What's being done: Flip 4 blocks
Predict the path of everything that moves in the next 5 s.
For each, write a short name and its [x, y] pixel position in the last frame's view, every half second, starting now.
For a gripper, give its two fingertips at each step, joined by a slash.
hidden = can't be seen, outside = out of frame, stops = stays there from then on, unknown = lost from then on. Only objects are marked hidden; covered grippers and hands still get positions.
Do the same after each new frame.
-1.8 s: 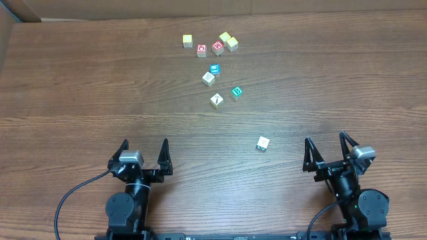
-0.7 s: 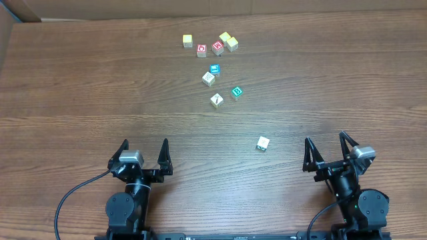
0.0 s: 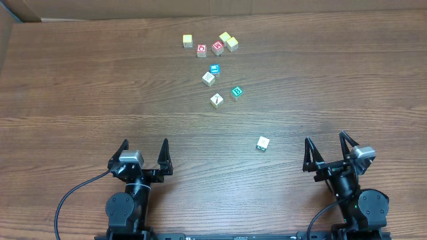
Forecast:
robot's left gripper: [130, 141]/[164, 141] [130, 141]/[164, 141] [130, 141]/[164, 141] [130, 141]/[164, 141] [130, 141]/[164, 141] [130, 141]/[164, 141] [130, 141]/[164, 141] [130, 141]/[164, 141] [129, 140]/[163, 139] [121, 138]/[159, 140] [118, 100]/[160, 102]
robot's right gripper: [308, 139]/[340, 132] [308, 139]/[340, 132] [308, 139]/[340, 132] [308, 139]/[340, 132] [306, 139]/[339, 131] [311, 144]/[344, 134] [333, 103]/[373, 100] [315, 93]/[333, 97] [285, 102]/[297, 105] [261, 124]/[280, 130] [262, 127]/[281, 135]

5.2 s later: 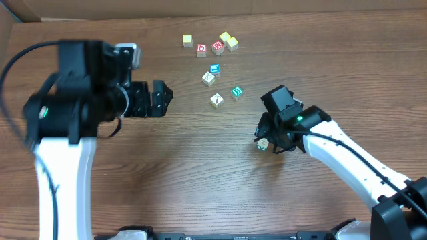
white block with green side: [263, 143] [263, 143] hidden hidden hidden hidden hidden hidden [225, 135] hidden hidden
robot's left gripper: [132, 95]/[170, 95] [145, 101]/[178, 98] stops
robot's right gripper: [260, 130]/[278, 138] [253, 134]/[273, 141] [258, 141]/[271, 146] [261, 140]/[268, 142] [245, 112]/[252, 114] [229, 132]/[236, 133] [224, 134]/[231, 134] [219, 135]/[237, 134] [218, 127]/[236, 129] [218, 131]/[233, 133] [222, 134]/[233, 136]

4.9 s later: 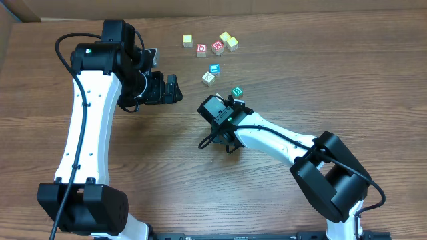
robot's right gripper: [222, 134]/[233, 136] [222, 135]/[233, 135] [221, 132]/[231, 132] [222, 130]/[231, 130] [222, 130]/[231, 130] [222, 130]/[231, 130] [221, 131]/[232, 131] [221, 127]/[235, 127] [227, 80]/[249, 83] [230, 87]/[249, 82] [236, 93]/[243, 90]

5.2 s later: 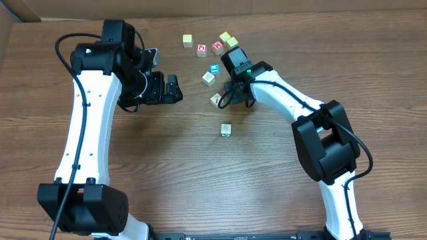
green letter B block: hidden hidden hidden [245, 99] [245, 99] [245, 99] hidden [246, 101] [250, 104] [244, 121] [242, 130]
robot's right gripper: [237, 95]/[244, 93] [233, 96]/[253, 93] [239, 101]/[251, 99] [243, 88]/[255, 86] [231, 81]/[263, 79] [236, 96]/[253, 94] [239, 100]/[250, 98] [244, 100]/[252, 99] [248, 96]/[257, 96] [240, 123]/[247, 123] [237, 128]/[251, 128]

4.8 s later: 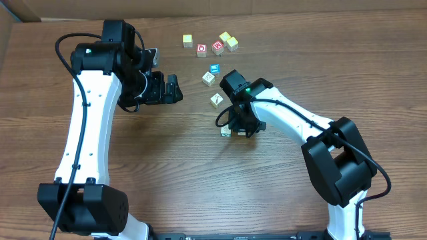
green letter B block: [242, 129] [243, 130] [243, 131] [243, 131] [236, 130] [232, 131] stops
robot's right gripper: [240, 127]/[247, 128] [238, 125]/[254, 126] [258, 123]/[258, 123] [253, 131]/[253, 131] [243, 130]/[244, 130] [240, 131]/[242, 131] [225, 101]/[248, 100] [207, 102]/[229, 94] [212, 100]/[222, 96] [218, 88]/[226, 85] [219, 86]/[252, 82]

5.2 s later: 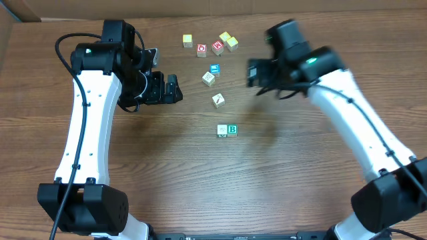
robot's left gripper: [147, 101]/[180, 98] [154, 83]/[185, 78] [200, 99]/[220, 94] [203, 81]/[227, 74] [214, 89]/[230, 83] [210, 99]/[227, 93] [210, 103]/[223, 99] [211, 101]/[221, 98] [214, 99]/[222, 97] [211, 95]/[224, 93] [210, 89]/[223, 90]
robot's right gripper: [252, 76]/[285, 79] [305, 65]/[337, 77] stops

